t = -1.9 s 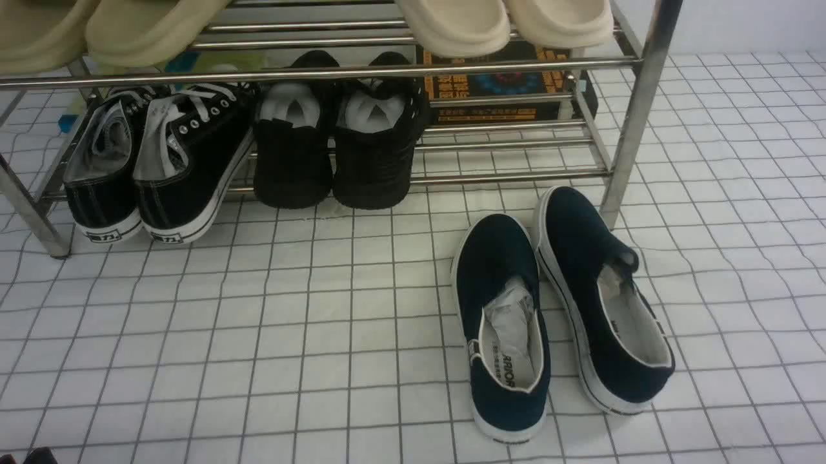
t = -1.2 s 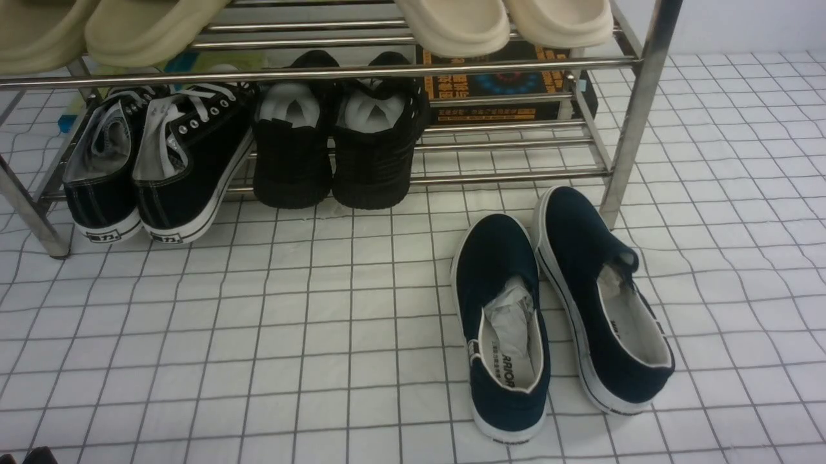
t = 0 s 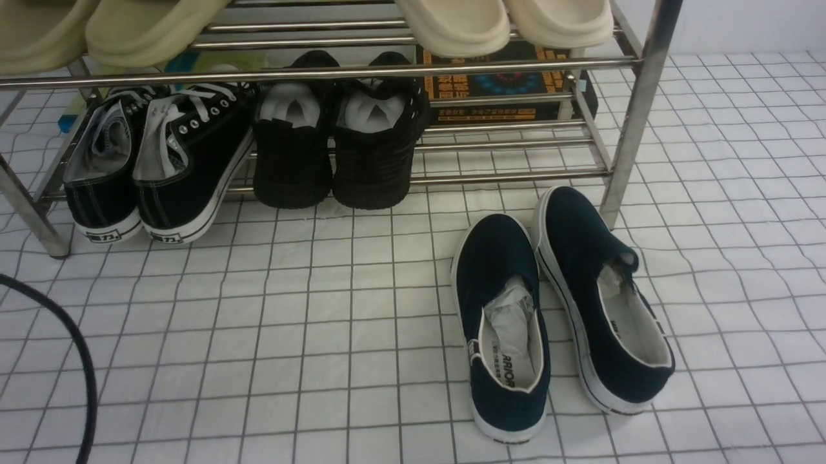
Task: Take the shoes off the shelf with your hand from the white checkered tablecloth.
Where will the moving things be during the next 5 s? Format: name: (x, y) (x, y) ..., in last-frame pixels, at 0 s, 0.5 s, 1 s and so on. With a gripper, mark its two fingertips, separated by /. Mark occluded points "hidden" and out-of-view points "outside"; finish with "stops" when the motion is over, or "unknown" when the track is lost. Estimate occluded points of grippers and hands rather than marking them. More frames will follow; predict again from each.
black lace-up canvas sneaker with white toe cap: (111, 161) (111, 161) (111, 161) (96, 197) (72, 257) (48, 317) (61, 361) stops
robot's left gripper: outside outside (16, 154)/(29, 145) (63, 187)/(96, 166) (45, 211)/(47, 211) outside outside outside (49, 240)/(58, 235) (79, 197)/(114, 168) (141, 176)/(171, 150)

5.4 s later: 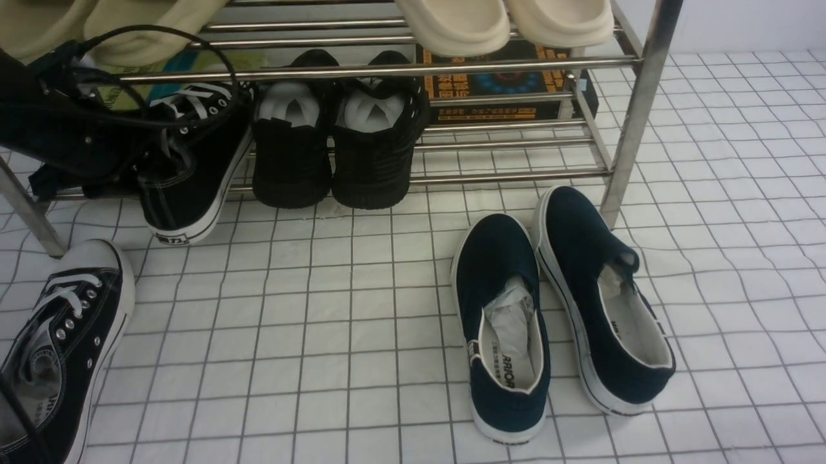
black lace-up canvas sneaker with white toe cap: (192, 157) (185, 186) (169, 275) (167, 314) (164, 341) (165, 352) stops
robot's left gripper: (149, 182)/(175, 168) (146, 207)/(147, 207) (112, 314)/(114, 314) (116, 351)/(117, 351) (110, 375)/(112, 375) (89, 360)/(115, 350) outside outside outside (2, 459)/(6, 458) outside

